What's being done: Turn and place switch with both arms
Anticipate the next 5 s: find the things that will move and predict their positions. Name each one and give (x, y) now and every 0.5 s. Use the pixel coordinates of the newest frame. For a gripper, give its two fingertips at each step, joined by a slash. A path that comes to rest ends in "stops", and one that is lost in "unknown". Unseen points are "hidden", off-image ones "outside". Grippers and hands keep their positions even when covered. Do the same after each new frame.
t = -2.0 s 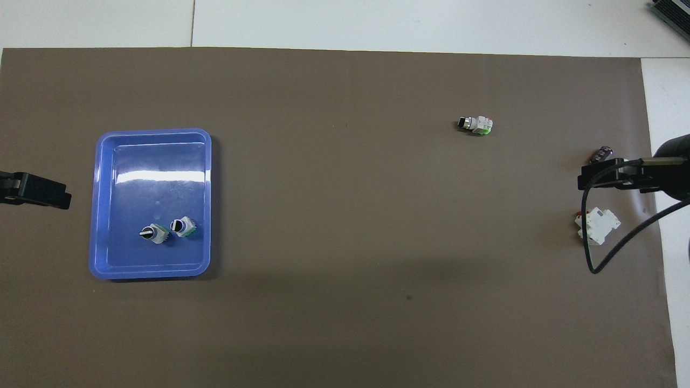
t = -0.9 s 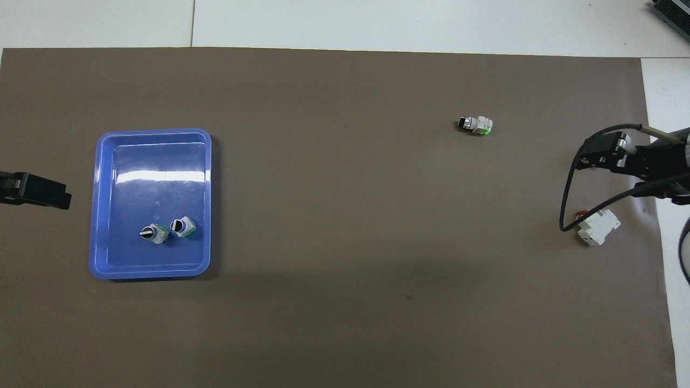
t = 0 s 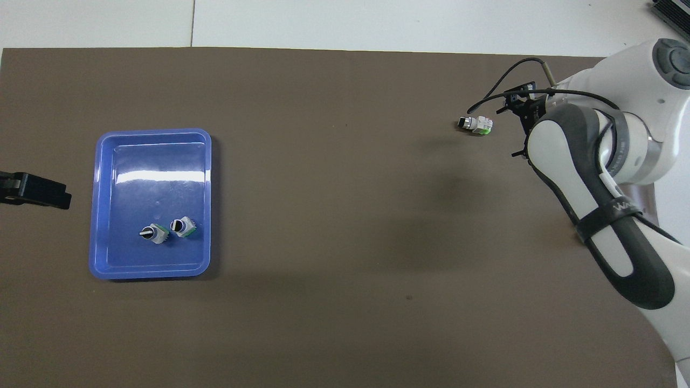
white rotary switch with black knob: (475, 125) (475, 125) (475, 125) (475, 125) (475, 125) (475, 125) (475, 127) (470, 131) (444, 128) (405, 111) (307, 118)
robot's right gripper: (514, 151)/(500, 113) (508, 158)/(498, 124) (495, 145)/(491, 110) (492, 147)/(489, 113) (488, 148)/(485, 114) (487, 148)/(484, 114) (484, 149)/(481, 120) (482, 139)/(481, 127) (455, 140)/(453, 127) (416, 126)/(413, 109) (300, 141)/(298, 121)

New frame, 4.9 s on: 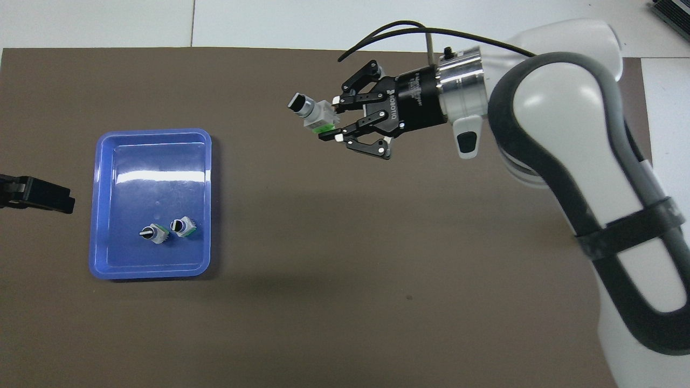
white rotary switch with black knob: (314, 113) (268, 148) (236, 175) (238, 180) stops
robot's left gripper: (64, 205)/outside (95, 198)/(36, 193) (148, 187)/(106, 184) (194, 188)/(171, 185) (230, 193)/(206, 187) (214, 187)/(214, 187) (214, 177)/(207, 175) (207, 162)/(199, 159) (213, 165)/(200, 160) (216, 169)/(203, 164) (219, 173)/(209, 169)
robot's right gripper: (317, 136)/(316, 116) (258, 166)/(256, 145) (248, 196)/(244, 175) (250, 201)/(247, 180) stops

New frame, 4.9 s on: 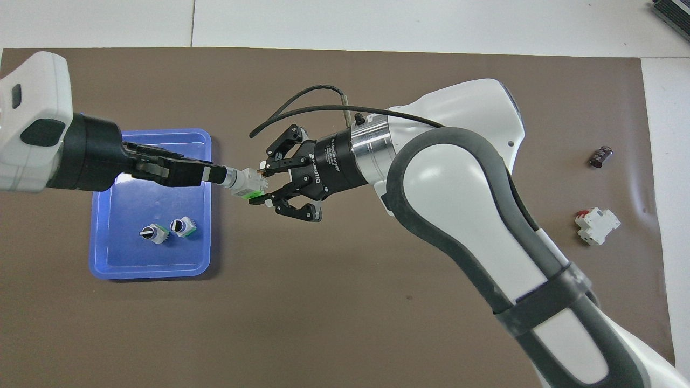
white rotary switch with black knob: (239, 181) (240, 181) (243, 180) (247, 180) (250, 180) (251, 180) (255, 175) (257, 172) (256, 168) (251, 162) (220, 171)
robot's left gripper: (219, 173)/(207, 168) (217, 173)/(213, 171) (218, 172)/(213, 172) (225, 170)/(220, 173) (227, 170)/(223, 175) (227, 169)/(224, 176) (235, 159)/(234, 167) (234, 158)/(234, 166) (233, 156)/(233, 163) (231, 150)/(231, 158) (212, 159)/(212, 166)
robot's right gripper: (252, 200)/(249, 180) (252, 200)/(249, 180) (253, 200)/(250, 180) (258, 199)/(256, 178) (260, 199)/(257, 179) (260, 199)/(257, 178) (262, 191)/(260, 171) (262, 191)/(260, 171) (262, 197)/(259, 170) (287, 224)/(273, 167) (388, 220)/(359, 168)

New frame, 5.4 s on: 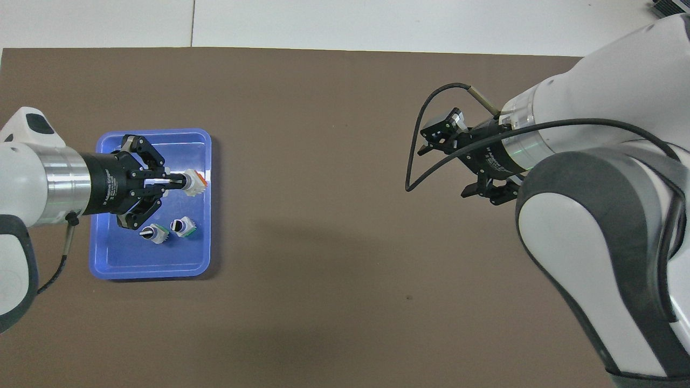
white rotary switch with black knob: (191, 182) (167, 183) (168, 176) (166, 184) stops
robot's left gripper: (176, 175)/(175, 181) (153, 179)/(152, 184) (154, 174)/(154, 179) (152, 164)/(150, 187) (151, 138)/(136, 176) (164, 149)/(125, 164) (118, 154)/(69, 154) (68, 155)/(8, 147) (63, 180)/(2, 168) (39, 208)/outside (38, 209)/outside
robot's right gripper: (461, 190)/(422, 151) (547, 159)/(498, 138) (593, 146)/(539, 136) (616, 162)/(558, 154) (624, 175)/(566, 171) (628, 195)/(571, 192) (640, 196)/(582, 190) (646, 199)/(586, 194) stops

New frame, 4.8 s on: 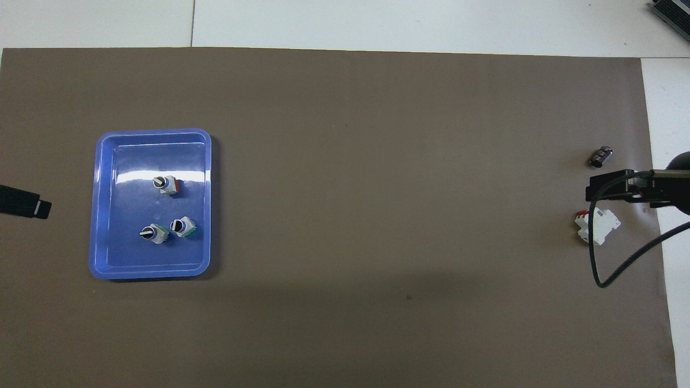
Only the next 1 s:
robot's left gripper: (39, 209)/outside (38, 207)/outside (46, 192)/outside

